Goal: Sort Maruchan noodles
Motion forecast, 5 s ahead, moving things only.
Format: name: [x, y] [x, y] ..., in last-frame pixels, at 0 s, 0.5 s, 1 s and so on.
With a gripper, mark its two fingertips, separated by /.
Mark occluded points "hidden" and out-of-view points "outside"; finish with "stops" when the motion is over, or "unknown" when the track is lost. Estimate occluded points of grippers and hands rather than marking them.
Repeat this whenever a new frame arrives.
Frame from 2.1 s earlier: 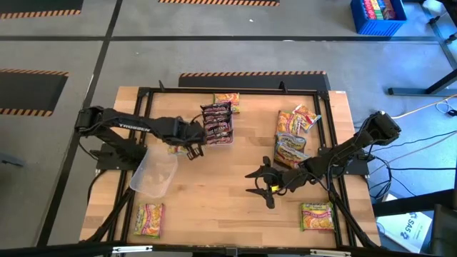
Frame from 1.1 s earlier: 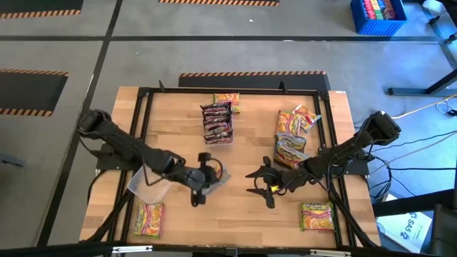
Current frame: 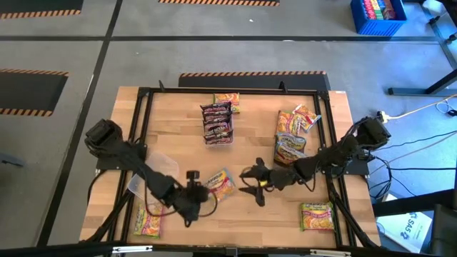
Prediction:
blue-edged yellow noodle packet: [219, 186] [219, 186] [218, 187] [219, 188] [220, 189] [225, 191] [230, 194] [233, 197] [237, 191] [238, 188] [234, 186]
robot's left gripper: [206, 190]/[206, 197] [204, 189]/[204, 196] [207, 187]/[207, 193] [210, 187]/[211, 194] [211, 188]/[211, 195] [206, 189]/[206, 196] [211, 181]/[212, 192] [216, 181]/[216, 192] [219, 187]/[218, 199] [226, 187]/[225, 199] [233, 184]/[234, 195]
robot's right gripper: [238, 189]/[239, 177] [229, 180]/[234, 171] [223, 188]/[226, 179] [221, 191]/[223, 181] [221, 188]/[222, 182] [226, 192]/[226, 187] [235, 199]/[234, 194] [236, 202]/[236, 196] [241, 193]/[241, 187] [240, 191]/[240, 185] [239, 190]/[239, 184]

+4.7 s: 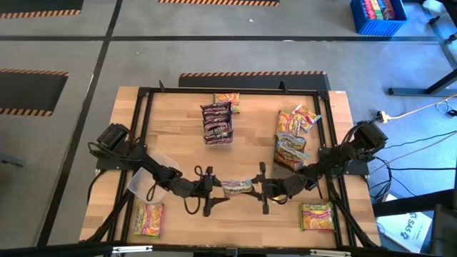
blue-edged yellow noodle packet: [237, 188] [233, 186] [231, 187] [230, 187] [229, 185] [228, 183] [227, 182] [231, 182] [251, 183] [288, 159] [289, 158]
robot's left gripper: [230, 187]/[230, 199] [233, 183]/[234, 194] [232, 187]/[232, 194] [229, 188]/[229, 194] [222, 182]/[223, 188] [221, 181]/[222, 187] [221, 181]/[222, 187] [220, 180]/[222, 190] stops
robot's right gripper: [240, 191]/[239, 185] [236, 191]/[236, 185] [236, 194]/[235, 187] [238, 195]/[238, 180] [236, 195]/[236, 177] [227, 192]/[228, 177] [225, 190]/[226, 180] [227, 188]/[227, 184] [250, 187]/[250, 182] [286, 165]/[288, 160] [287, 164]/[289, 160]

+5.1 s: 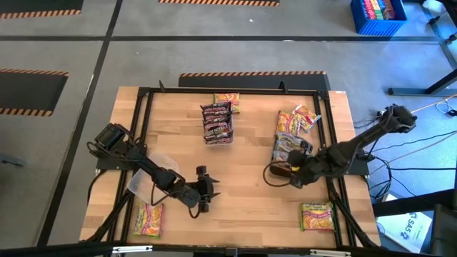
blue-edged yellow noodle packet: [305, 118] [305, 118] [305, 118] [305, 118] [305, 118] [304, 117] [302, 117] [290, 113] [287, 110] stops
green-edged yellow and pink noodle packet: [288, 125] [288, 125] [288, 125] [288, 125] [288, 125] [287, 125] [285, 125] [279, 124] [275, 125] stops
robot's left gripper: [220, 183]/[220, 193] [220, 183]/[220, 193] [220, 183]/[220, 193] [220, 180]/[221, 190] [222, 172]/[223, 182] [223, 165]/[224, 175] stops
robot's right gripper: [285, 166]/[287, 161] [286, 166]/[288, 160] [287, 168]/[291, 157] [288, 138]/[294, 130] [299, 110]/[303, 108] [303, 116]/[304, 116] [299, 114]/[299, 114] [287, 110]/[288, 109] [274, 108]/[274, 108] [283, 102]/[283, 102] [280, 108]/[290, 102]

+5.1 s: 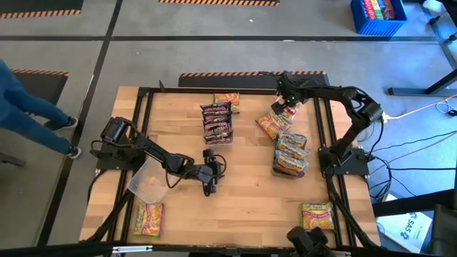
blue-edged yellow noodle packet: [286, 109] [276, 111] [267, 116] [265, 118] stops
green-edged yellow and pink noodle packet: [273, 124] [266, 127] [258, 131] [257, 133] [255, 138] stops
robot's right gripper: [278, 110]/[290, 103] [269, 111]/[278, 105] [261, 113]/[269, 107] [265, 113]/[274, 107] [262, 118]/[268, 114] [263, 118]/[265, 117] [264, 116]/[265, 115] [268, 108]/[268, 108] [268, 109]/[268, 109] [268, 112]/[271, 109] [262, 118]/[270, 112]

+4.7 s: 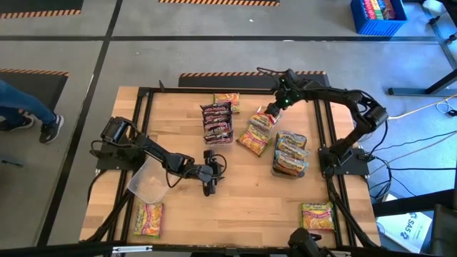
blue-edged yellow noodle packet: [264, 119] [263, 121] [261, 122] [258, 125] [258, 126] [260, 125] [259, 130] [256, 138] [253, 146] [243, 157] [237, 158]
green-edged yellow and pink noodle packet: [254, 141] [254, 141] [253, 143] [248, 147] stops
robot's left gripper: [224, 167]/[224, 177] [224, 167]/[224, 177] [224, 167]/[224, 177] [224, 167]/[224, 177] [224, 167]/[224, 177] [224, 167]/[224, 176] [224, 167]/[224, 176] [224, 167]/[224, 176] [223, 163]/[224, 174] [217, 160]/[219, 172] [214, 159]/[216, 171]
robot's right gripper: [265, 113]/[271, 108] [261, 120]/[268, 114] [261, 123]/[265, 120] [260, 124]/[262, 122] [260, 119]/[261, 117] [261, 118]/[261, 117] [265, 118]/[265, 118] [264, 122]/[264, 122] [254, 136]/[254, 136] [246, 152]/[246, 151] [240, 148]/[240, 147]

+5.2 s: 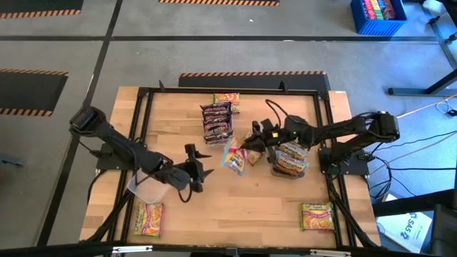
blue-edged yellow noodle packet: [235, 156] [237, 134] [236, 126] [235, 125] [232, 125] [230, 126] [230, 130] [231, 137] [230, 140] [225, 134] [208, 167]
robot's left gripper: [212, 156]/[214, 169] [214, 145]/[218, 157] [226, 138]/[231, 151] [228, 132]/[233, 145] [222, 125]/[229, 137] [222, 124]/[229, 135] [223, 130]/[229, 141] [224, 137]/[228, 145] [224, 140]/[227, 145] [211, 132]/[214, 136] [206, 138]/[209, 142]
robot's right gripper: [240, 145]/[240, 144] [243, 127]/[243, 127] [246, 121]/[246, 121] [241, 122]/[241, 121] [239, 123]/[240, 123] [236, 131]/[236, 130] [235, 137]/[235, 137] [234, 141]/[234, 140] [236, 149]/[235, 146] [235, 155]/[233, 141] [241, 155]/[240, 142]

